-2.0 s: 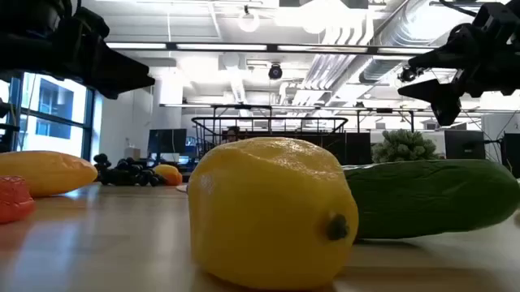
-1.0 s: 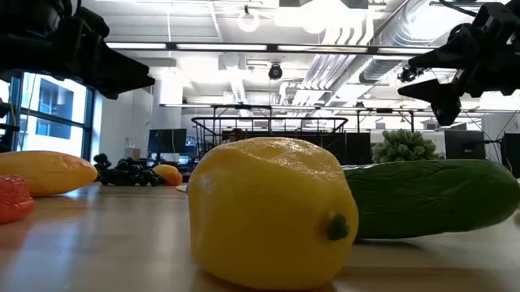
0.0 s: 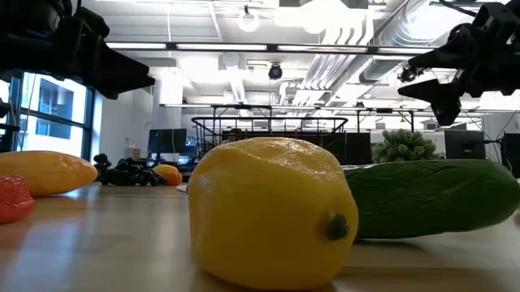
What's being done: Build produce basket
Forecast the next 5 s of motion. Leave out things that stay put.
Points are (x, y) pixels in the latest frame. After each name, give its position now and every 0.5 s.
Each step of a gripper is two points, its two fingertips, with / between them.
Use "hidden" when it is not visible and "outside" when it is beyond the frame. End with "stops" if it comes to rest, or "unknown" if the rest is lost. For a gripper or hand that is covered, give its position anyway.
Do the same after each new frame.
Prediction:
long yellow mango: (34, 174) (34, 174) (34, 174) (34, 174) (34, 174) (34, 174) (34, 174) (34, 174) (33, 173) (37, 169) (80, 135)
robot's left gripper: (158, 84)/(155, 76) (158, 84)/(155, 75) (158, 84)/(155, 75) (157, 79)/(156, 64) (132, 89)/(135, 73) (92, 116)/(103, 100) (69, 133)/(87, 119) (57, 154)/(82, 143) (63, 175)/(87, 172) (66, 186)/(78, 189) (126, 138)/(131, 133)

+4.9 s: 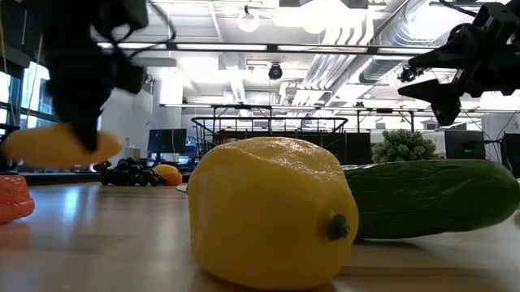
long yellow mango: (62, 147) (154, 88) (216, 68) (234, 109) (236, 133) (237, 134) hidden hidden hidden hidden hidden
robot's left gripper: (107, 156)/(112, 153) (199, 69)/(207, 59) (222, 61)/(235, 53) (232, 108)/(248, 102) (234, 131)/(251, 125) (234, 132)/(253, 125) (234, 134)/(255, 124) (243, 119)/(261, 103) (238, 86)/(254, 66) (196, 81)/(214, 63) (186, 83)/(203, 66)
robot's right gripper: (407, 66)/(398, 91) (407, 66)/(398, 91) (407, 66)/(398, 91) (406, 67)/(398, 92) (406, 67)/(398, 92) (406, 67)/(398, 91) (405, 65)/(398, 93) (403, 48)/(397, 79) (405, 20)/(398, 51) (397, 41)/(406, 70) (421, 106)/(451, 124)

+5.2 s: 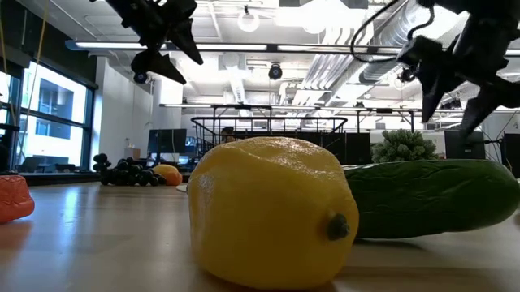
green lime: hidden hidden hidden (382, 113) (323, 73) (310, 101) (310, 127) hidden hidden hidden hidden
robot's left gripper: (187, 82)/(203, 66) (187, 82)/(203, 66) (187, 82)/(202, 68) (184, 83)/(200, 71) (169, 90)/(186, 84) (149, 97)/(169, 97) (145, 113)/(164, 115) (147, 124)/(165, 126) (143, 139)/(159, 141) (149, 154)/(163, 156) (153, 167)/(167, 170)
robot's right gripper: (426, 126)/(460, 140) (444, 170)/(484, 176) (448, 183)/(468, 185) (358, 93)/(371, 101) (307, 58)/(314, 65) (305, 108)/(312, 112) (304, 125)/(315, 130) (304, 123)/(317, 131) (292, 91)/(304, 100) stops

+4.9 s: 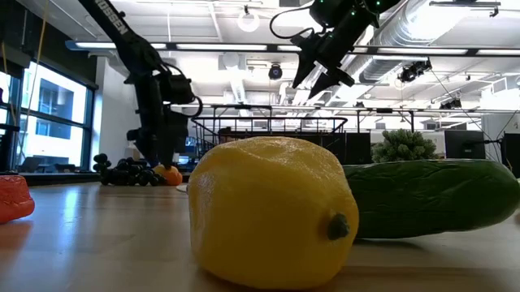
small yellow lemon: (165, 174) (165, 174) (167, 168) (177, 136) (220, 94) (255, 76) (266, 108) (272, 127) hidden hidden hidden
robot's left gripper: (153, 165)/(167, 168) (154, 173)/(165, 175) (156, 172)/(162, 173) (172, 132)/(178, 133) (217, 95)/(223, 91) (252, 81)/(260, 75) (265, 113)/(273, 109) (266, 139)/(275, 136) (266, 143)/(280, 137) (264, 117)/(278, 106) (239, 77)/(252, 65)
robot's right gripper: (293, 88)/(307, 98) (293, 88)/(307, 98) (293, 88)/(307, 98) (293, 88)/(307, 98) (300, 93)/(315, 100) (305, 95)/(319, 101) (308, 98)/(323, 104) (315, 103)/(330, 107) (322, 105)/(337, 109) (339, 73)/(353, 79) (374, 55)/(390, 65)

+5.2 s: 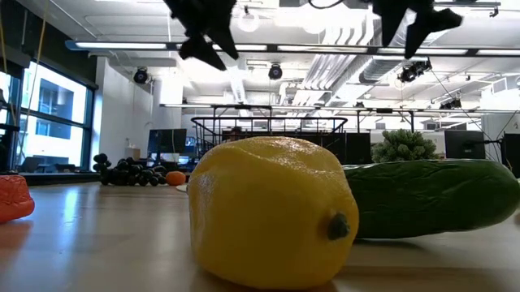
reddish-brown sweet potato: hidden hidden hidden hidden hidden hidden (513, 135) (428, 108) (322, 75) (288, 78) (287, 113)
robot's left gripper: (224, 68)/(236, 59) (214, 46)/(223, 36) (212, 47)/(220, 37) (212, 47)/(220, 37) (212, 47)/(220, 37) (212, 47)/(220, 37) (204, 53)/(210, 45) (200, 56)/(207, 48) (188, 63)/(197, 55) (187, 64)/(200, 52) (187, 63)/(202, 50)
robot's right gripper: (387, 47)/(408, 58) (429, 43)/(470, 54) outside outside outside outside outside (384, 78)/(389, 80) (308, 69)/(310, 70) (292, 81)/(293, 82) (289, 115)/(289, 116)

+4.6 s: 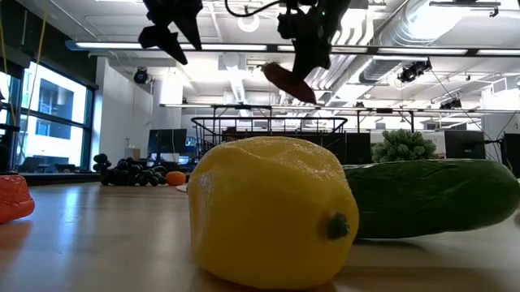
reddish-brown sweet potato: (289, 83) (287, 121) hidden hidden hidden hidden hidden hidden hidden hidden hidden
robot's left gripper: (187, 64)/(201, 52) (187, 62)/(203, 49) (189, 57)/(205, 41) (190, 50)/(204, 31) (187, 40)/(202, 18) (172, 34)/(183, 7) (214, 38)/(213, 9) (258, 54)/(257, 29) (297, 102)/(296, 77) (300, 168)/(291, 154) (287, 223)/(276, 224)
robot's right gripper: (292, 85)/(292, 86) (290, 123)/(290, 124) (296, 141)/(296, 143) (298, 141)/(298, 144) (298, 125)/(301, 129) (299, 79)/(307, 88) (316, 36)/(328, 46) (329, 17)/(341, 30) (335, 18)/(347, 31) stops

